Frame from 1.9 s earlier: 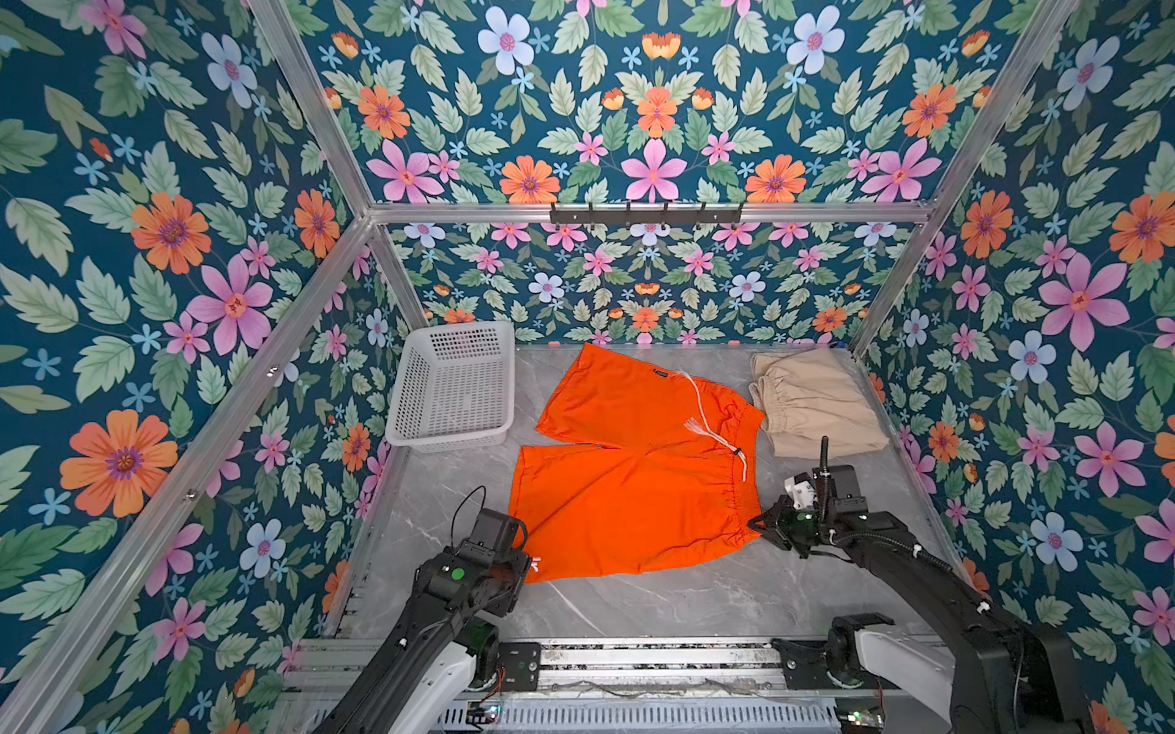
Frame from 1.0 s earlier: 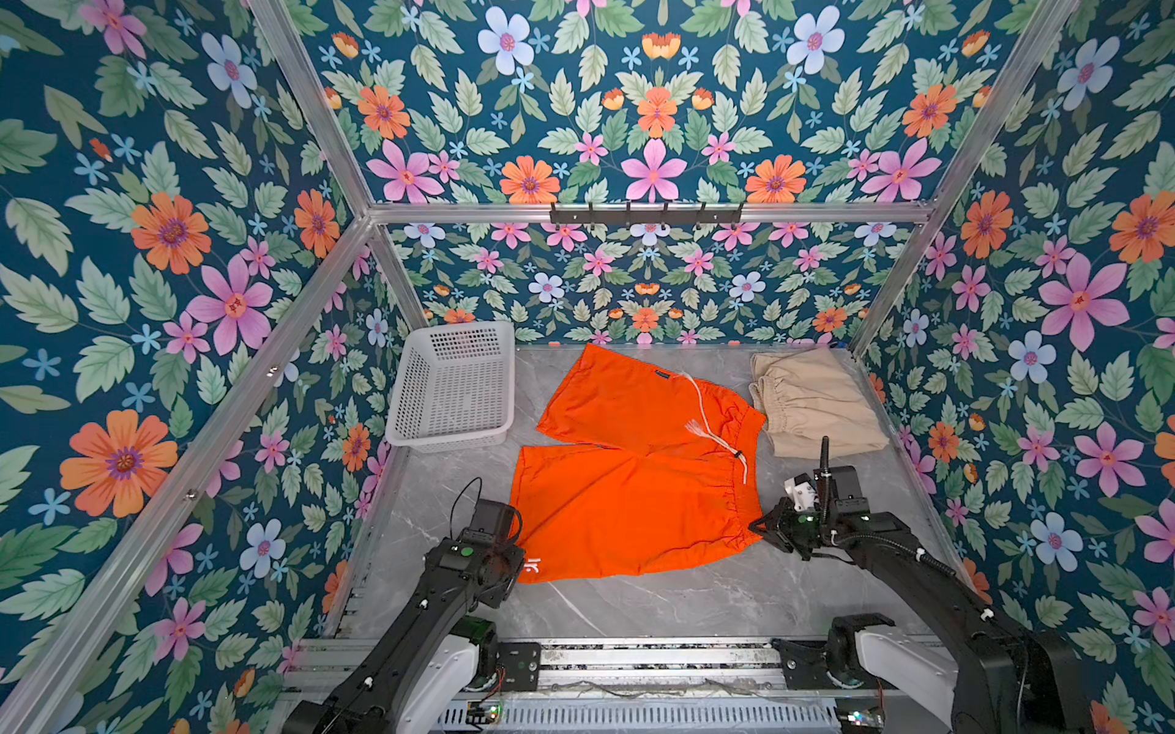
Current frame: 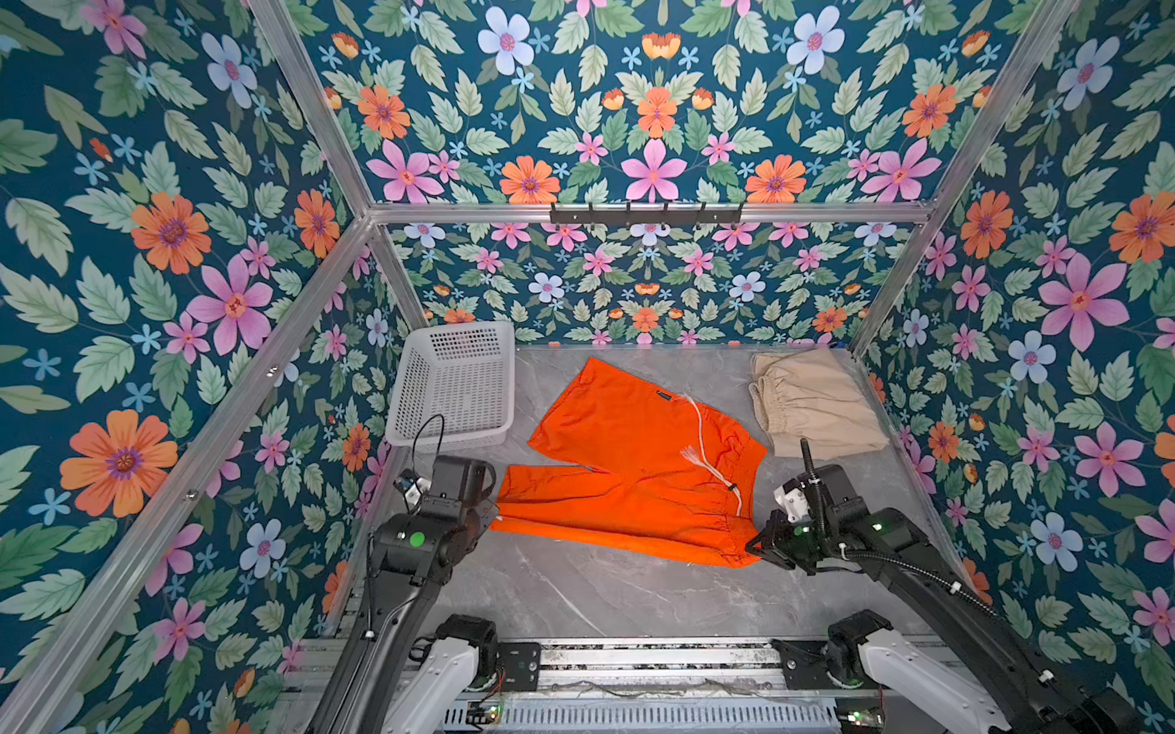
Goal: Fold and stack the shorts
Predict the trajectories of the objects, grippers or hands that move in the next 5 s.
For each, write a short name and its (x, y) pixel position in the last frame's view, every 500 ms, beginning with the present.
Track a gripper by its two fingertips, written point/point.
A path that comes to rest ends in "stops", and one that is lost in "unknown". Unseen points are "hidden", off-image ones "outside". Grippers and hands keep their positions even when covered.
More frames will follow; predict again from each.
orange shorts: (639, 472) (633, 451) (630, 435) (630, 433) (631, 433) (637, 435) (641, 437) (645, 437) (644, 436) (646, 442) (648, 472)
robot's left gripper: (472, 517)/(472, 517) (486, 428)/(486, 428) (510, 371)/(510, 371) (526, 357)/(526, 357) (543, 352)/(543, 352) (566, 354)/(566, 354) (582, 360)/(582, 360) (575, 351)/(590, 344) (573, 368)/(590, 362) (579, 419)/(594, 412) (558, 478)/(574, 469)
robot's right gripper: (746, 548)/(748, 550) (753, 492)/(755, 494) (754, 458)/(755, 459) (753, 453)/(755, 455) (751, 456)/(753, 458) (754, 466)/(756, 469) (753, 456)/(755, 461) (764, 433)/(768, 450) (738, 419)/(748, 432) (729, 454)/(740, 466) (737, 477)/(750, 487)

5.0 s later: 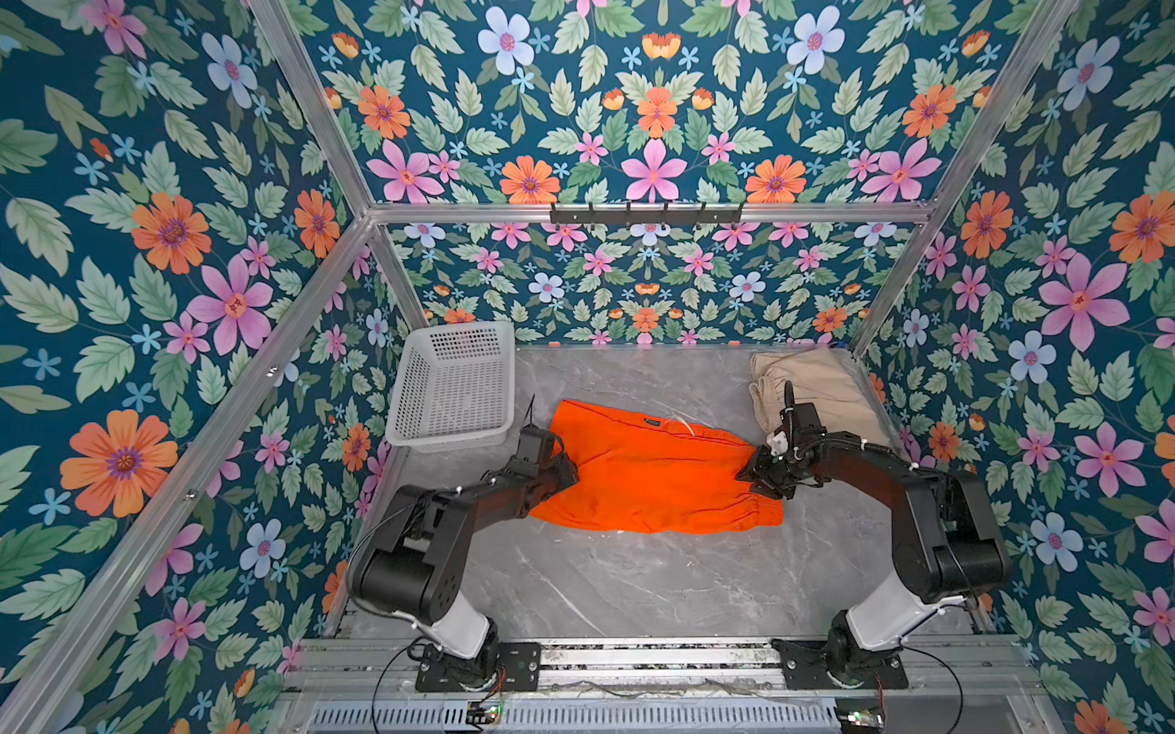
orange shorts: (648, 472) (644, 490) (644, 490) (644, 490) (644, 490) (644, 490) (644, 490) (634, 488) (640, 488) (656, 488) (672, 488)
robot's left gripper: (558, 478)/(574, 469) (553, 443)/(572, 435) (562, 452)/(579, 447) (554, 429)/(574, 424) (656, 436)/(679, 452) (759, 501)/(769, 535) (756, 516)/(761, 538) (746, 511)/(748, 515) (750, 507)/(752, 511) (747, 490)/(759, 513) (662, 447)/(683, 456)
robot's right gripper: (737, 477)/(750, 487) (701, 452)/(714, 459) (703, 469)/(716, 477) (717, 453)/(730, 462) (802, 476)/(809, 493) (809, 482)/(813, 499) (808, 483)/(813, 502) (788, 487)/(793, 513) (752, 482)/(757, 510) (752, 486)/(753, 495) (774, 458)/(777, 462)

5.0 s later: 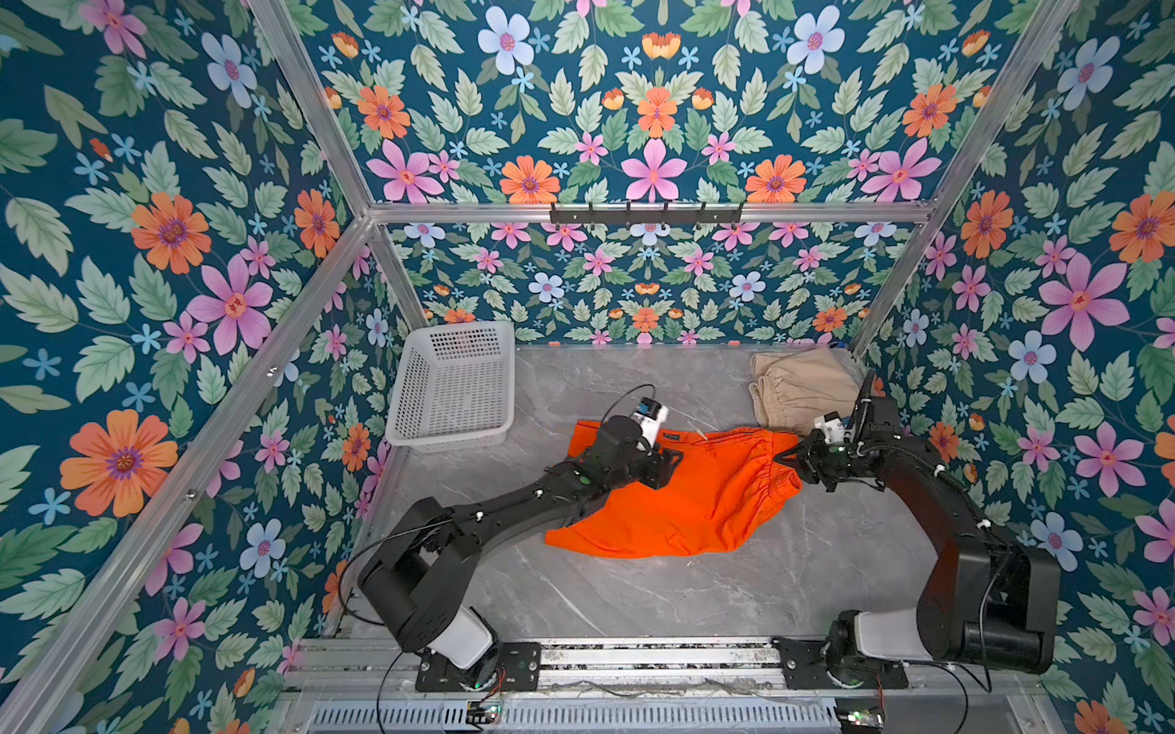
orange shorts: (672, 488) (683, 484) (687, 477) (668, 477) (659, 481) (655, 483) (651, 486) stops
robot's left gripper: (662, 447)/(683, 456) (577, 490)/(595, 485) (589, 493)/(598, 491) (593, 490)/(599, 489) (599, 489)/(605, 487) (600, 488)/(605, 487) (600, 487)/(607, 486) (565, 460)/(582, 455) (593, 472)/(601, 470) (587, 474)/(600, 472) (615, 464)/(627, 465)
robot's right gripper: (774, 458)/(777, 462) (773, 435)/(777, 437) (761, 418)/(765, 420) (703, 422)/(708, 422) (659, 434)/(664, 434) (633, 448)/(638, 448) (612, 466)/(619, 467) (599, 445)/(617, 450) (634, 467)/(650, 473) (657, 457)/(675, 464) (713, 461)/(726, 474)

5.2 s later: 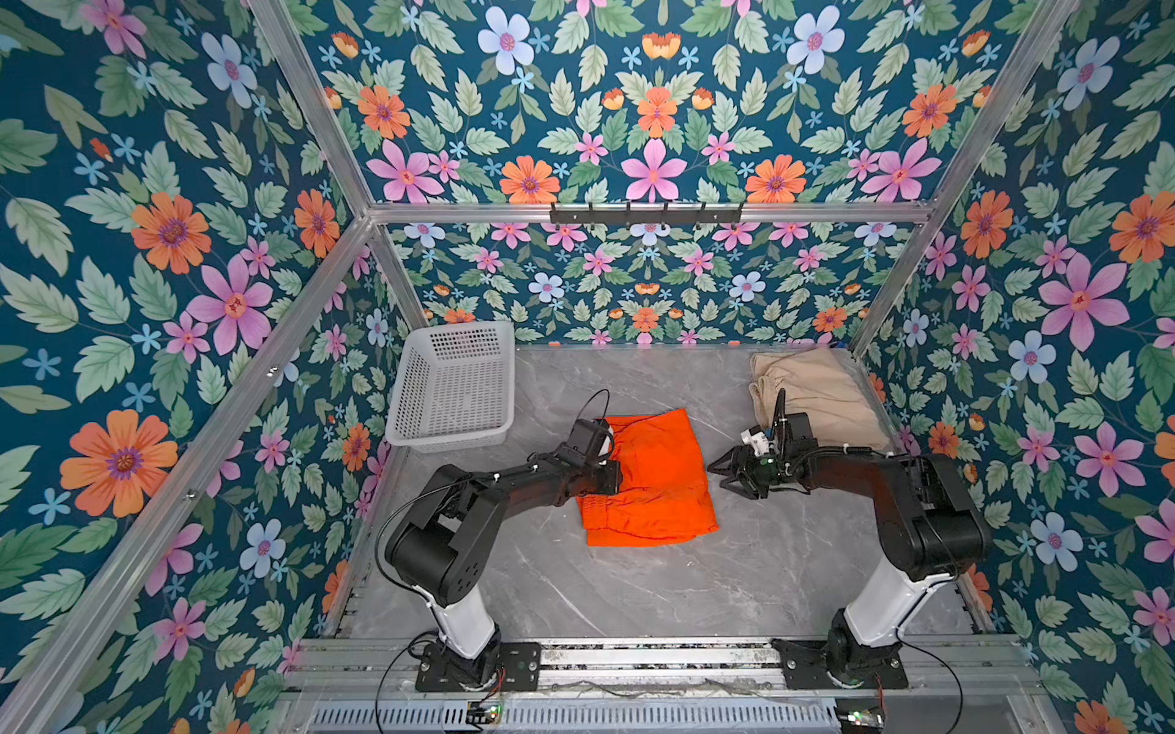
orange shorts: (646, 479) (646, 477) (646, 477) (647, 477) (650, 476) (672, 457) (707, 428) (736, 407) (753, 400) (768, 385) (780, 391)
robot's left gripper: (610, 479)/(621, 479) (616, 474)/(626, 474) (610, 463)/(631, 463) (573, 493)/(598, 484) (583, 500)/(605, 489) (605, 484)/(620, 479) (650, 450)/(664, 446) (682, 428)/(696, 424) (704, 421)/(717, 416) stops
robot's right gripper: (709, 468)/(720, 482) (684, 468)/(692, 480) (677, 474)/(678, 476) (679, 472)/(680, 473) (678, 472)/(679, 473) (689, 445)/(690, 446) (724, 408)/(725, 408) (746, 375)/(748, 375) (755, 355)/(756, 355) (767, 345)/(768, 345) (799, 351)/(800, 351)

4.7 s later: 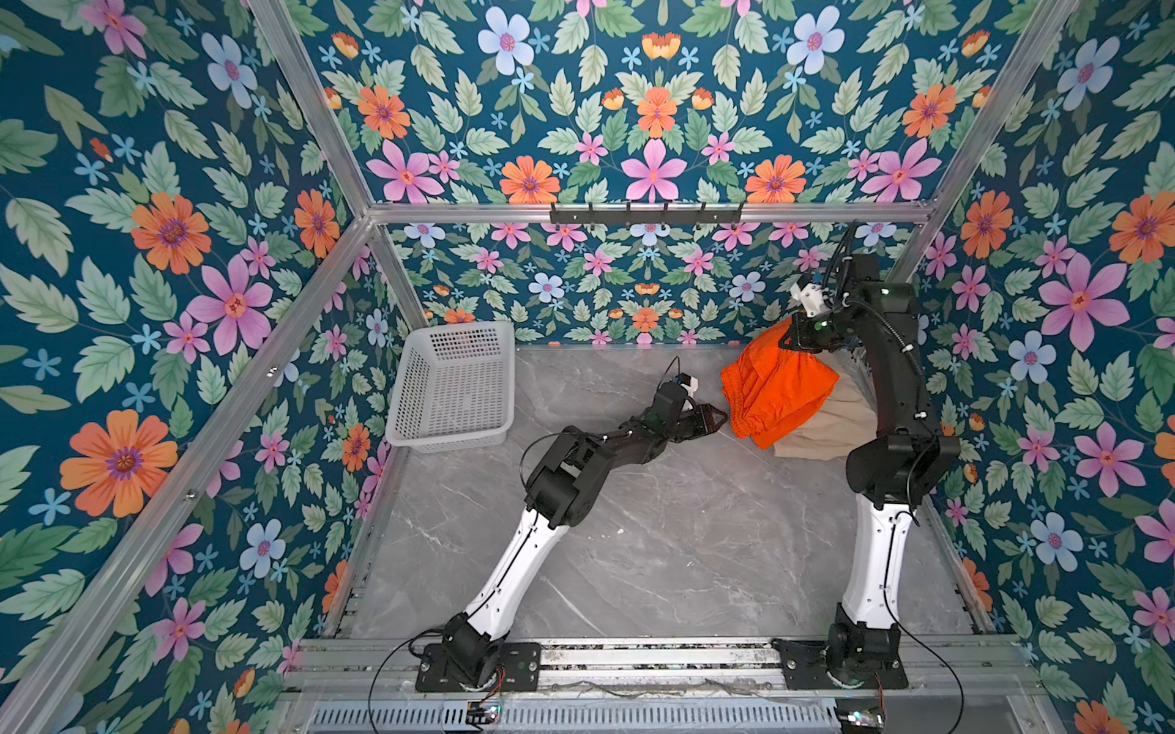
orange shorts: (777, 384) (783, 396) (789, 404) (799, 398) (816, 388) (834, 378) (824, 388) (821, 393) (806, 398) (761, 418) (714, 440)
folded beige shorts: (815, 404) (815, 404) (817, 404) (824, 403) (834, 402) (843, 400) (845, 400) (845, 400) (831, 403) (790, 420) (747, 439)
robot's left gripper: (714, 420)/(727, 415) (708, 427)/(721, 422) (703, 432)/(717, 428) (699, 432)/(713, 428) (697, 432)/(711, 428) (695, 431)/(709, 428) (694, 433)/(709, 429) (694, 433)/(708, 430) (687, 434)/(702, 431) (663, 441)/(679, 436) (657, 435)/(673, 432)
robot's right gripper: (781, 343)/(781, 343) (812, 365)/(813, 365) (824, 396)/(825, 396) (832, 360)/(833, 360) (832, 331)/(833, 332) (850, 325)/(851, 325) (855, 379)/(874, 389) (870, 353)/(897, 361) (816, 390)/(837, 398) (747, 420)/(767, 428) (734, 389)/(754, 398)

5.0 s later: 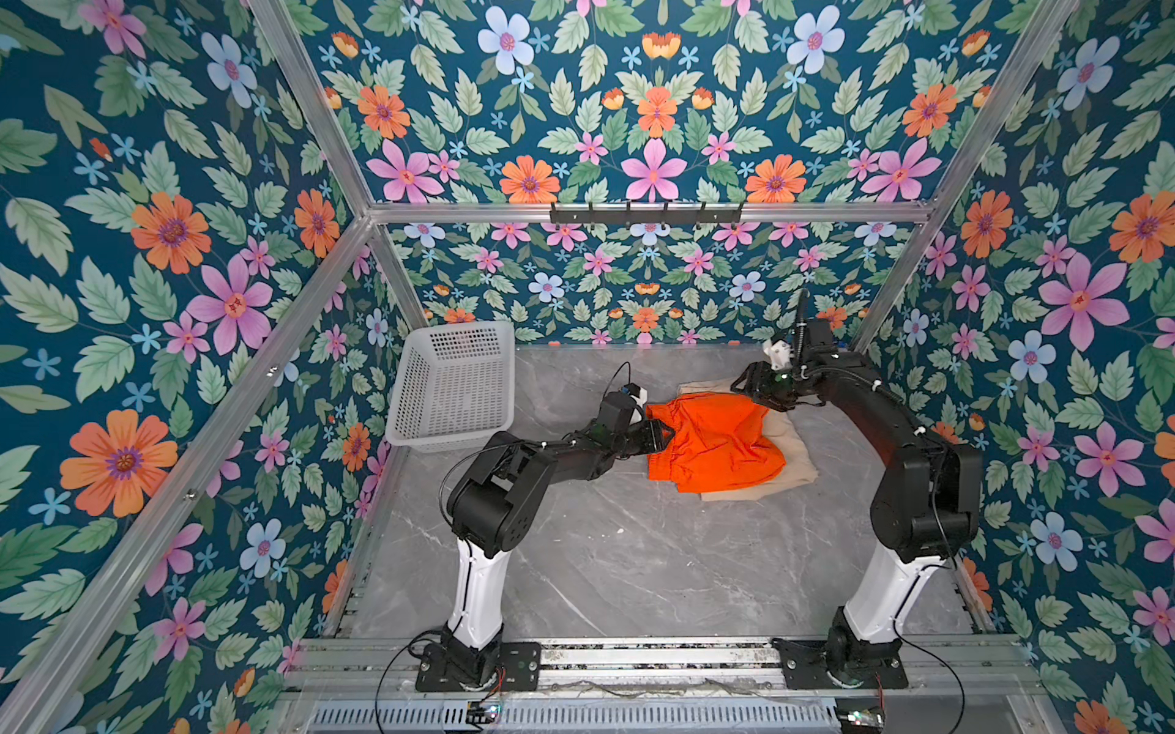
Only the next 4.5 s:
orange shorts: (714, 440) (714, 440) (710, 438) (708, 427) (716, 413) (728, 419) (732, 428) stops
robot's left gripper: (657, 435)/(673, 432) (653, 443)/(669, 441) (651, 444)/(667, 441) (639, 445)/(656, 441) (634, 442)/(652, 439) (633, 443)/(651, 440) (643, 440)/(661, 437) (659, 431)/(676, 426) (660, 433)/(677, 427) (618, 431)/(638, 424)
robot's right gripper: (734, 389)/(754, 398) (745, 423)/(761, 437) (735, 413)/(738, 416) (715, 385)/(716, 385) (716, 373)/(716, 373) (749, 378)/(750, 379) (780, 386)/(798, 399) (753, 403)/(771, 411) (775, 422)/(798, 432) (704, 426)/(732, 427)

